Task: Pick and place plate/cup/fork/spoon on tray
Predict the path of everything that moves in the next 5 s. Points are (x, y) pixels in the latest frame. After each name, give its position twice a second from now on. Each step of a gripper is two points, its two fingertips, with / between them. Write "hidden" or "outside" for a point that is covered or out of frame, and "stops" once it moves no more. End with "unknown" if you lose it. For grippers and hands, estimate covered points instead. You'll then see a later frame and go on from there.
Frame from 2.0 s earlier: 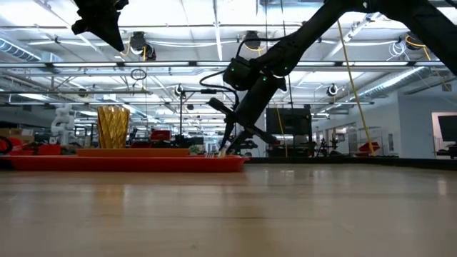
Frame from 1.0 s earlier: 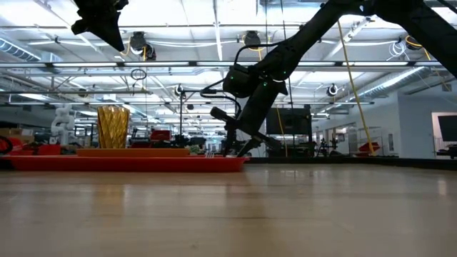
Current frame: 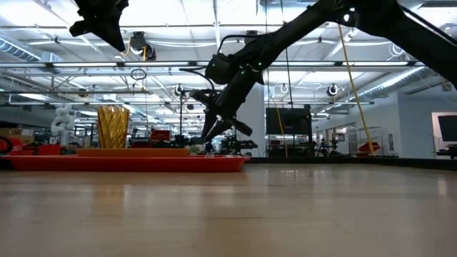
robot's left gripper: (124, 51)/(124, 51) (124, 51)/(125, 51) (124, 51)/(125, 51) (124, 51)/(125, 51) (125, 50)/(125, 50) (125, 50)/(125, 50) (123, 51)/(123, 51) (123, 51)/(123, 51) (124, 45)/(124, 45) (135, 6)/(135, 6) (135, 12)/(135, 12)
robot's right gripper: (202, 138)/(204, 140) (199, 149)/(199, 149) (196, 151)/(196, 151) (188, 151)/(188, 151) (192, 164)/(192, 164) (199, 166)/(199, 166) (199, 142)/(199, 142) (201, 111)/(201, 111) (212, 36)/(212, 36) outside outside

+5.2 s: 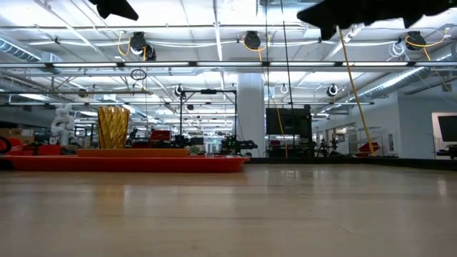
robot's left gripper: (138, 18)/(138, 18) (137, 38)/(137, 38) (146, 70)/(146, 70) (139, 74)/(139, 73) (138, 74)/(138, 73) (140, 71)/(140, 71) (142, 69)/(142, 69) (142, 69)/(142, 68) (146, 52)/(145, 51) (128, 43)/(128, 43) (109, 33)/(108, 33)
robot's right gripper: (295, 11)/(295, 11) (312, 39)/(312, 39) (322, 45)/(322, 45) (333, 52)/(333, 52) (342, 56)/(342, 56) (353, 61)/(353, 61) (363, 64)/(363, 65) (368, 74)/(368, 74) (367, 68)/(367, 68) (366, 60)/(366, 60) (366, 59)/(366, 59)

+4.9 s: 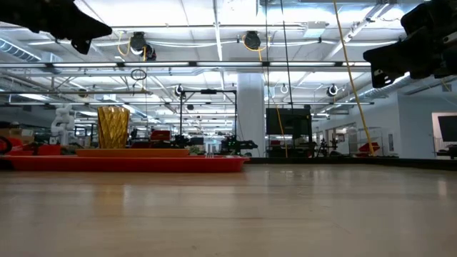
robot's left gripper: (112, 32)/(112, 31) (101, 51)/(101, 50) (105, 55)/(104, 55) (102, 63)/(102, 63) (100, 61)/(100, 61) (101, 63)/(101, 63) (101, 56)/(100, 56) (101, 56)/(101, 56) (104, 58)/(104, 58) stops

